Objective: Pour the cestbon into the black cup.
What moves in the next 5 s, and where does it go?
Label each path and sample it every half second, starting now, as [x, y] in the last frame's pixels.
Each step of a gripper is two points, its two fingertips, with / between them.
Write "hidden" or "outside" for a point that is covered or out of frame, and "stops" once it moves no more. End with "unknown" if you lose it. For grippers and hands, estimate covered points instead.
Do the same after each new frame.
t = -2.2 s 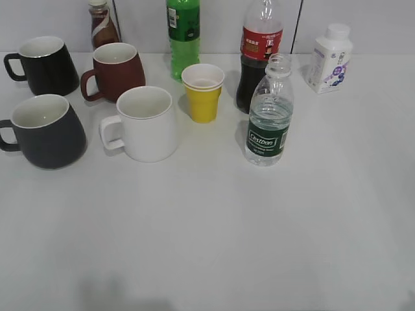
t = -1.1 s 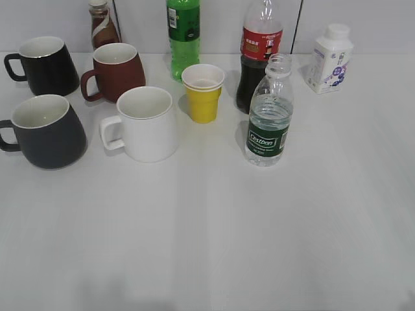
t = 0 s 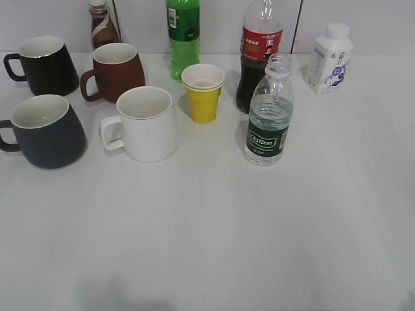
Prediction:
dark gray mug: [45, 132] [45, 132] [45, 132] [45, 132] [45, 132] [48, 130] [36, 100] [26, 78] [21, 76] [22, 79] [25, 83]
robot's left gripper: outside outside outside outside/[8, 143] outside/[15, 133] [10, 127]/[13, 128] outside outside outside outside outside
robot's right gripper: outside outside outside outside outside outside outside outside [313, 120]/[351, 107] [276, 137]/[315, 126] [246, 124]/[283, 118]

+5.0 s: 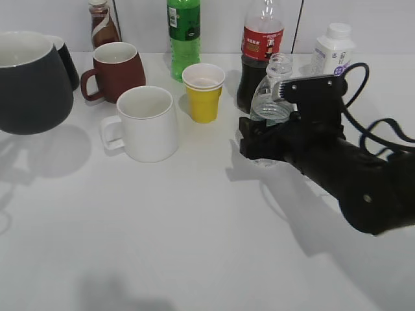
dark gray mug: [25, 83] [52, 109] [106, 140] [120, 151] [134, 162] [141, 170] [144, 175] [144, 176] [145, 177] [144, 178] [137, 162]
Cestbon water bottle: [271, 113] [267, 101] [241, 69] [228, 78] [214, 87] [209, 86] [206, 81] [203, 73] [199, 66] [200, 63] [212, 64]
robot's left gripper: outside [5, 76]/[8, 78] [77, 100]/[79, 102] [103, 119]/[106, 121] [113, 121]/[115, 123] [114, 122]/[116, 124] [123, 129]/[125, 131] [122, 129]/[125, 132] [122, 130]/[124, 133] [121, 131]/[124, 134] [114, 121]/[116, 123]
robot's right gripper: [246, 124]/[283, 118] [245, 115]/[272, 102] [227, 99]/[247, 68] [204, 91]/[212, 52] [206, 103]/[203, 64] [202, 95]/[196, 56] [206, 87]/[198, 48] [203, 74]/[192, 37] [202, 54]/[191, 16] [205, 52]/[195, 13] [202, 83]/[214, 47]

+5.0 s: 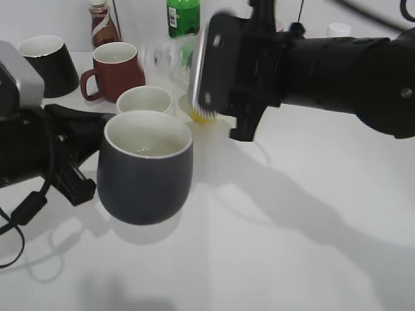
dark gray mug: [142, 167] [81, 108] [49, 91] [60, 128] [61, 130] [62, 134] stops
Cestbon water bottle: [209, 66] [251, 44] [282, 45] [295, 72] [295, 71] [299, 70] [315, 70] [303, 97] [293, 111] [290, 114] [290, 114]
robot's left gripper: [116, 123]/[118, 125] [36, 58]/[39, 59] [4, 80]/[7, 81] [26, 118]/[28, 118] [28, 117]/[32, 118] [22, 126]/[33, 128] [3, 120]/[19, 123] outside outside outside outside
robot's right gripper: [203, 85]/[212, 47] [238, 46]/[267, 35] [255, 65]/[285, 55] [267, 94]/[296, 84] [268, 93]/[297, 83] [268, 93]/[297, 83] [301, 81]/[331, 76] [274, 117]/[299, 109] [263, 125]/[297, 111] [283, 70]/[325, 52] [386, 51]/outside

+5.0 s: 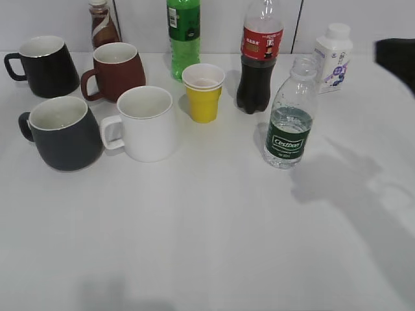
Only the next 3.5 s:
robot's right gripper: [386, 51]/outside outside outside stops

